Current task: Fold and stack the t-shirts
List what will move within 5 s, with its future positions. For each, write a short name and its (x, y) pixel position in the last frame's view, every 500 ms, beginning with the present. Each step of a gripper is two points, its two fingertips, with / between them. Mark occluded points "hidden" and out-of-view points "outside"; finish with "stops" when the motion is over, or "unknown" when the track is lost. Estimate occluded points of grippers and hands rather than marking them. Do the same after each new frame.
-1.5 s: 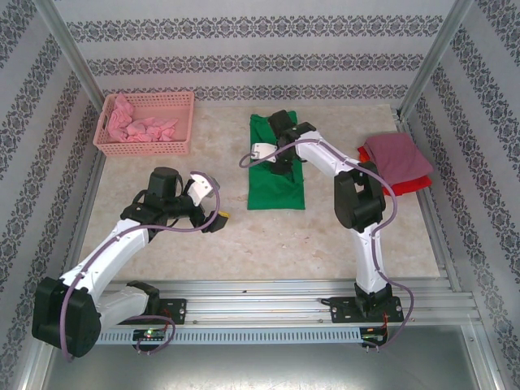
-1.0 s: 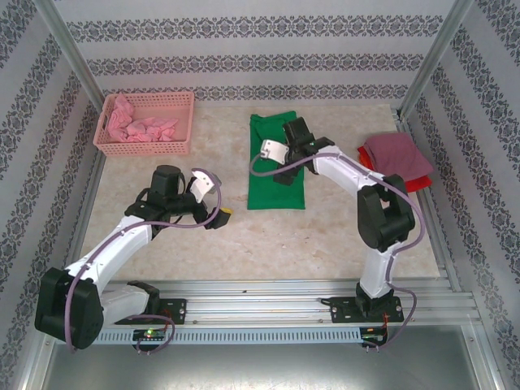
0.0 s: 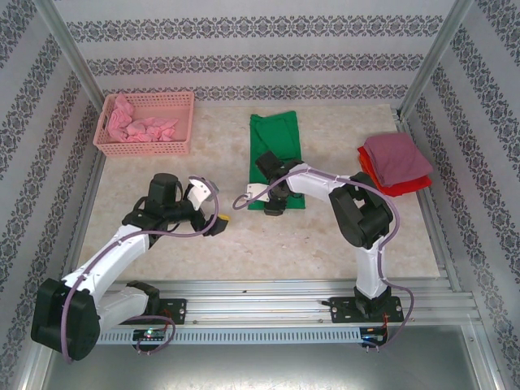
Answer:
green t-shirt: (275, 162) (277, 177) (279, 191) (281, 206) (281, 205) (281, 199) (282, 194) (282, 191) (282, 188) stops
robot's left gripper: (214, 195)/(229, 218) (195, 186)/(218, 193) (200, 195)/(220, 183) (234, 186)/(246, 178) (250, 183)/(254, 180) (256, 183)/(256, 183) stops
robot's right gripper: (271, 210)/(272, 200) (273, 206)/(273, 206) (274, 235)/(274, 235) (280, 245)/(280, 245) (279, 236)/(279, 236) (281, 230)/(281, 230) (285, 195)/(285, 195) (283, 170)/(283, 169) (279, 165)/(279, 165) (277, 164)/(277, 163) (278, 166)/(287, 143)

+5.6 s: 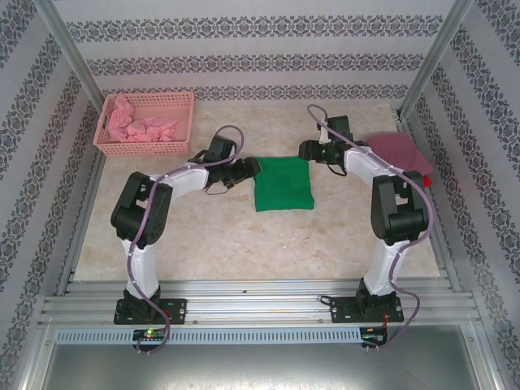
green t-shirt: (283, 184) (281, 185) (279, 185) (278, 186) (292, 182) (321, 174) (360, 160) (376, 144) (383, 146) (391, 148) (398, 150)
robot's left gripper: (242, 179)/(257, 171) (252, 181)/(253, 181) (253, 181)/(253, 181) (254, 182)/(254, 182) (243, 187)/(260, 180) (229, 187)/(251, 184) (238, 179)/(261, 184) stops
robot's right gripper: (302, 152)/(318, 154) (296, 162)/(303, 164) (292, 173)/(306, 178) (279, 179)/(289, 182) (289, 181)/(290, 181) (323, 165)/(324, 164) (363, 150)/(365, 149) (379, 128)/(381, 127) (391, 131)/(393, 130) (399, 139)/(400, 138) (398, 148)/(421, 134)

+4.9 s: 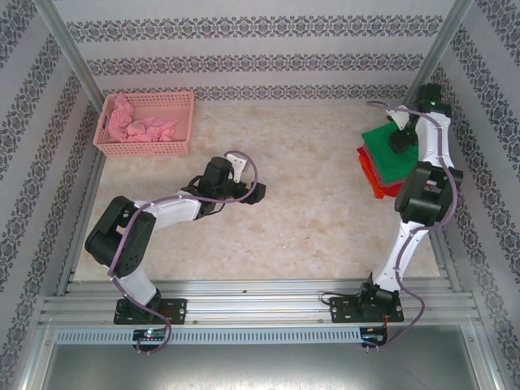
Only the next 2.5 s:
robot's left gripper: (240, 179)/(263, 187) (241, 176)/(264, 185) (244, 174)/(266, 183) (211, 169)/(237, 178) (152, 188)/(182, 191) (152, 183)/(180, 184)
robot's right gripper: (398, 147)/(415, 137) (399, 142)/(427, 128) (382, 147)/(411, 148) (363, 154)/(393, 156) (338, 180)/(365, 181) (333, 179)/(361, 178)

